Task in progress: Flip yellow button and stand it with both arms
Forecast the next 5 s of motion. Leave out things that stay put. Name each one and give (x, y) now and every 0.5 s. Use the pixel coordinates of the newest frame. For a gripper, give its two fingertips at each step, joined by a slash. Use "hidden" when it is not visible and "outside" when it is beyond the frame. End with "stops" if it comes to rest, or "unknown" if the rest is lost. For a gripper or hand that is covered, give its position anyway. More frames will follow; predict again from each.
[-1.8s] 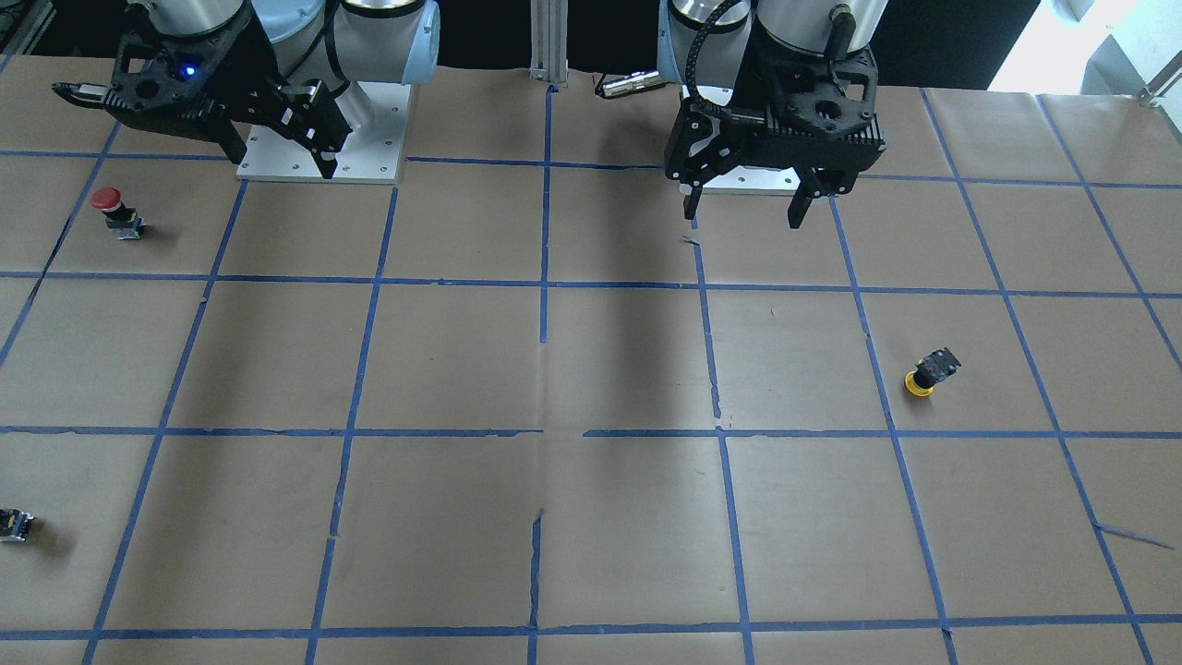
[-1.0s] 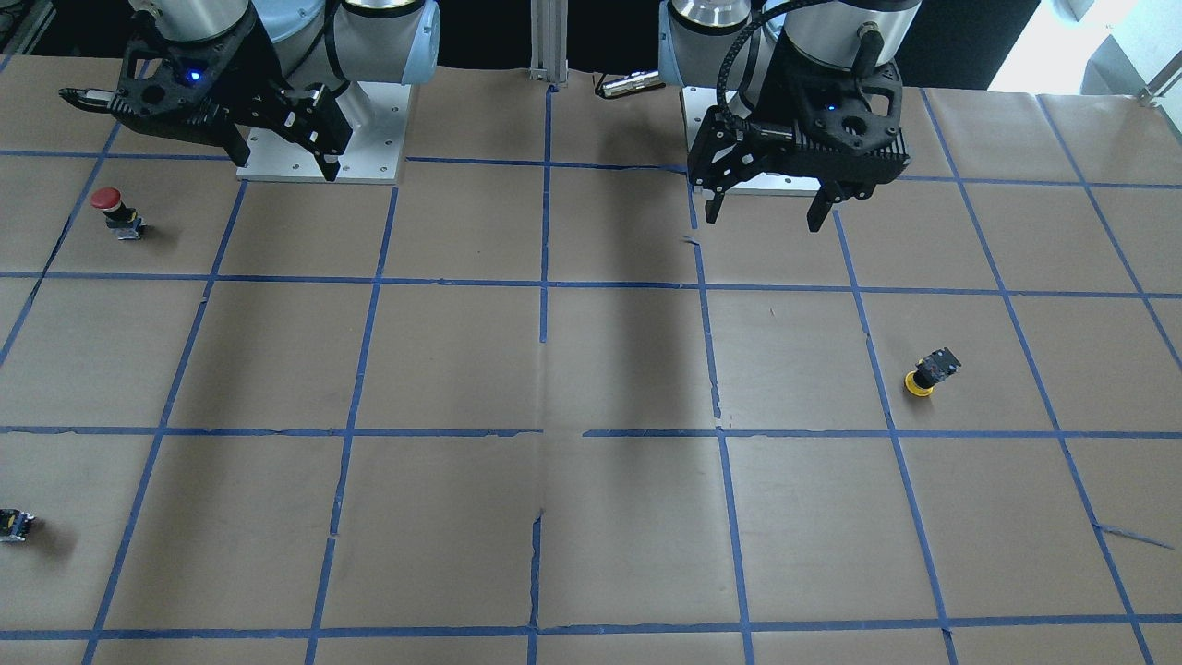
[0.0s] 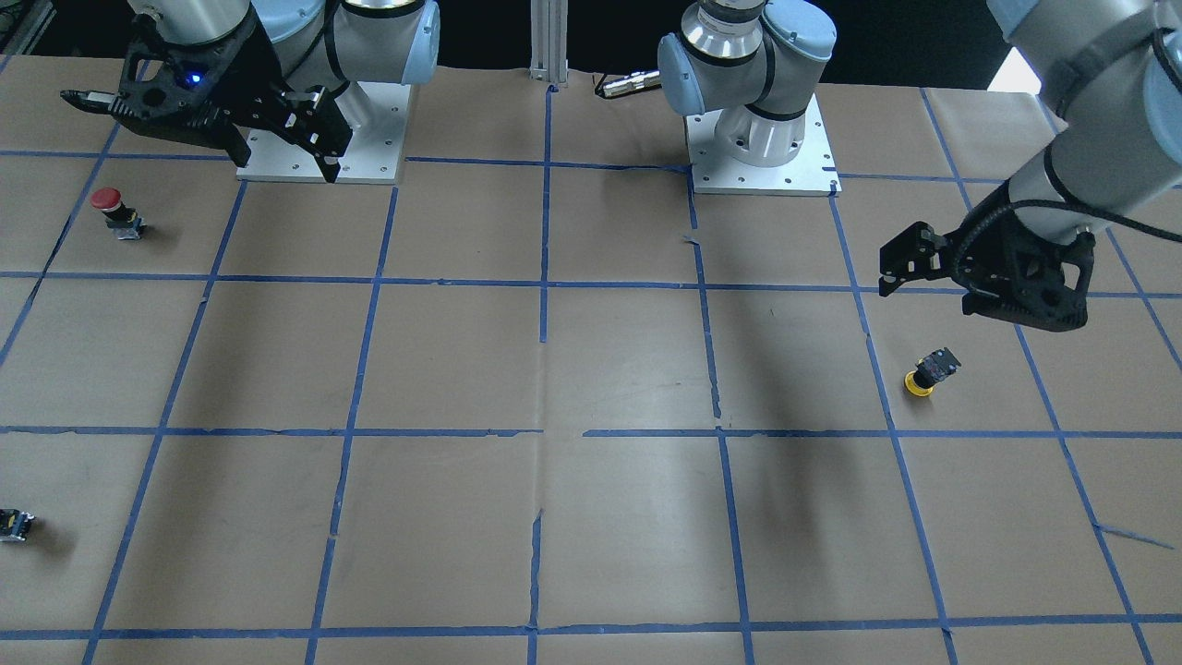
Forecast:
yellow push button: (931, 371) (931, 371) (931, 371) (931, 371) (931, 371) (927, 372) (906, 375) (862, 372) (731, 349) (614, 331) (516, 301)
robot's left gripper: (960, 308)/(885, 291) (978, 375)/(918, 330) (970, 399)/(930, 344) (946, 390)/(913, 336) (946, 386)/(919, 339) (949, 374)/(930, 344) (943, 373)/(928, 349) (846, 381)/(834, 356) (734, 352)/(726, 326) (612, 330)/(610, 301) (474, 290)/(475, 257)
robot's right gripper: (329, 175)/(249, 161) (333, 175)/(253, 161) (333, 174)/(253, 161) (333, 174)/(253, 160) (335, 175)/(255, 161) (335, 175)/(256, 162) (334, 177)/(255, 163) (342, 181)/(266, 169) (360, 192)/(305, 189) (362, 220)/(329, 211) (379, 242)/(353, 224)

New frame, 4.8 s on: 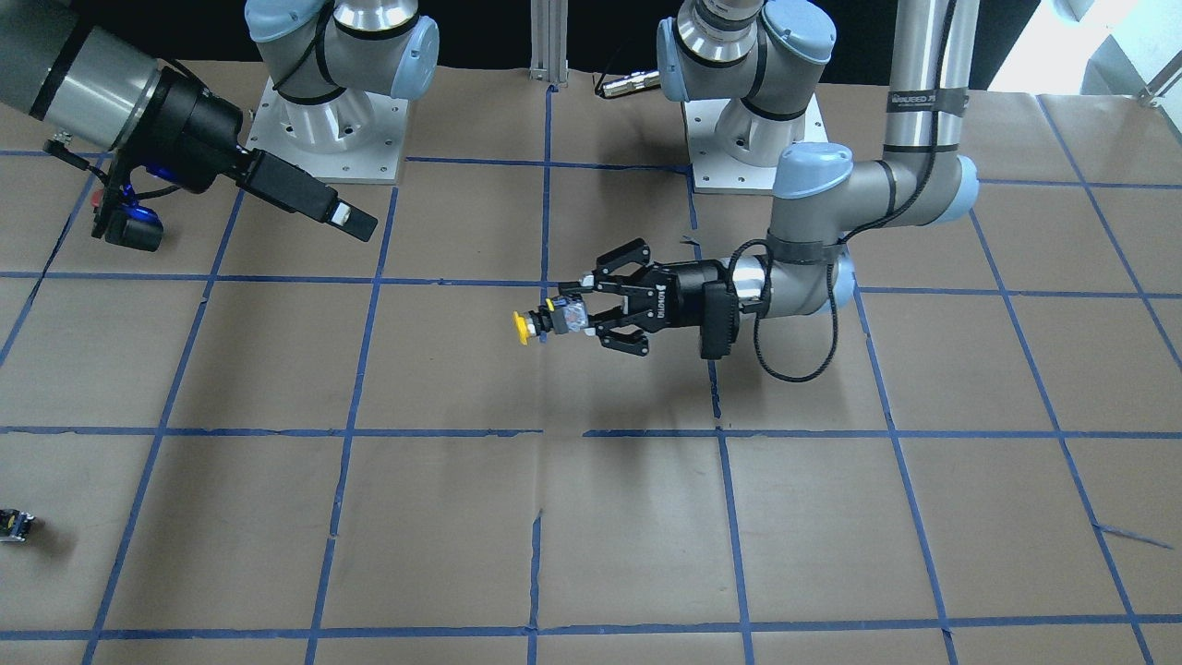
yellow push button: (550, 321) (456, 267) (389, 228) (387, 224) (385, 220) (383, 218) (381, 217) (351, 217) (274, 222) (169, 233) (88, 268)
robot's left gripper: (523, 310)/(522, 279) (414, 250)/(416, 215) (395, 233)/(398, 196) (392, 227)/(395, 191) (391, 224)/(394, 187) (390, 220)/(394, 183) (390, 220)/(394, 179) (385, 228)/(398, 140) (413, 232)/(422, 145) (509, 237)/(501, 151) (607, 214)/(562, 138)
robot's right gripper: (374, 234)/(346, 218) (377, 250)/(350, 228) (362, 241)/(331, 216) (362, 233)/(333, 208) (369, 245)/(347, 224) (367, 240)/(355, 228) (363, 239)/(350, 227) (341, 242)/(329, 230) (248, 243)/(236, 233) (146, 242)/(126, 245) (85, 267)/(58, 284)

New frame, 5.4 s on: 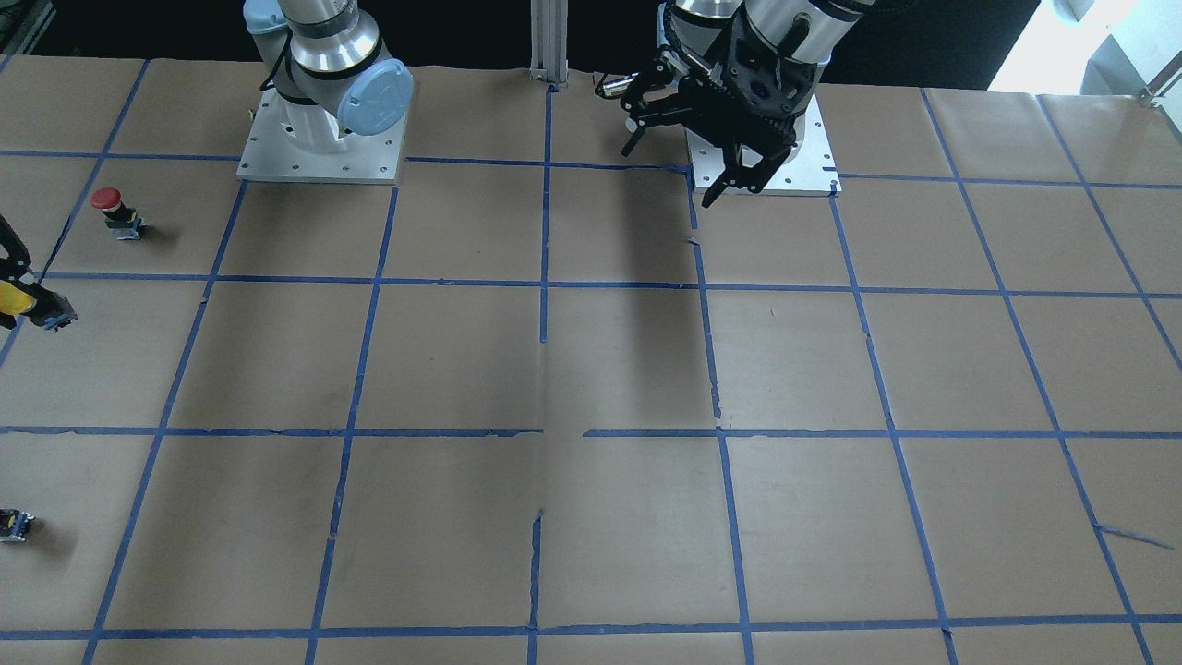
yellow push button: (35, 305) (27, 336) (36, 342) (47, 344) (59, 346) (70, 348) stops
robot's left gripper: (696, 202)/(625, 154) (759, 234)/(675, 216) (795, 223)/(709, 222) (804, 205)/(718, 206) (791, 204)/(705, 202) (798, 209)/(711, 205) stops
robot's right gripper: (50, 296)/(21, 317) (44, 318)/(18, 343) (44, 327)/(22, 352) (62, 327)/(41, 352) (74, 325)/(56, 351) (79, 314)/(47, 357) (61, 295)/(8, 352) (69, 258)/outside (179, 221)/(96, 233) (279, 182)/(199, 171) (336, 177)/(256, 159)

